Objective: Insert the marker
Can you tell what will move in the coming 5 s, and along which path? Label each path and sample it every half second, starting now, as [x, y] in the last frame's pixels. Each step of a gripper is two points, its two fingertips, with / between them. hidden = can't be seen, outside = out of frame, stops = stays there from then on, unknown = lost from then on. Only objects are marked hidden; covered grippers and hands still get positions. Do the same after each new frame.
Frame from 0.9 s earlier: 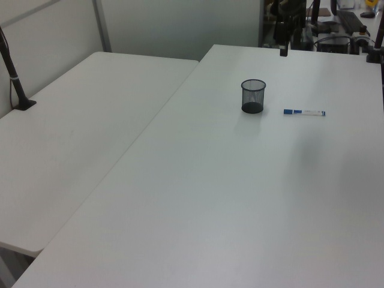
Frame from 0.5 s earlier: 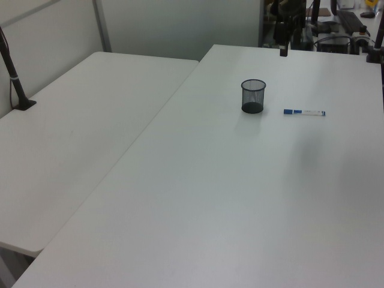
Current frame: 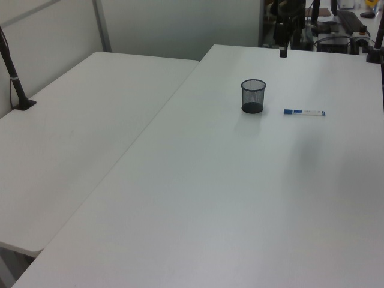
blue and white marker: [305, 112] [305, 112] [305, 112] [305, 112] [305, 113] [304, 114] [298, 100] [280, 70] [262, 57] [250, 62] [245, 66]
gripper: [296, 46]/[284, 57] [289, 61]/[277, 72] [278, 100]/[271, 112] [285, 105]/[282, 116] [285, 112]/[284, 118] [285, 113]/[284, 115] [279, 99]/[278, 101] [259, 64]/[258, 66] [244, 40]/[242, 42] [235, 49]/[233, 51] [232, 53]/[230, 56]

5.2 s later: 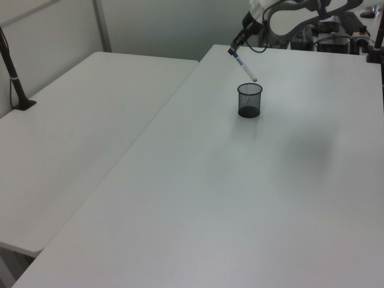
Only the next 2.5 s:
blue and white marker: [244, 67] [241, 72] [240, 81] [247, 89] [250, 93] [250, 94]
gripper: [232, 51]/[230, 53] [230, 49]/[227, 51] [226, 58]/[223, 60] [228, 57]/[225, 60] [234, 56]/[231, 58] [273, 47]/[264, 53]

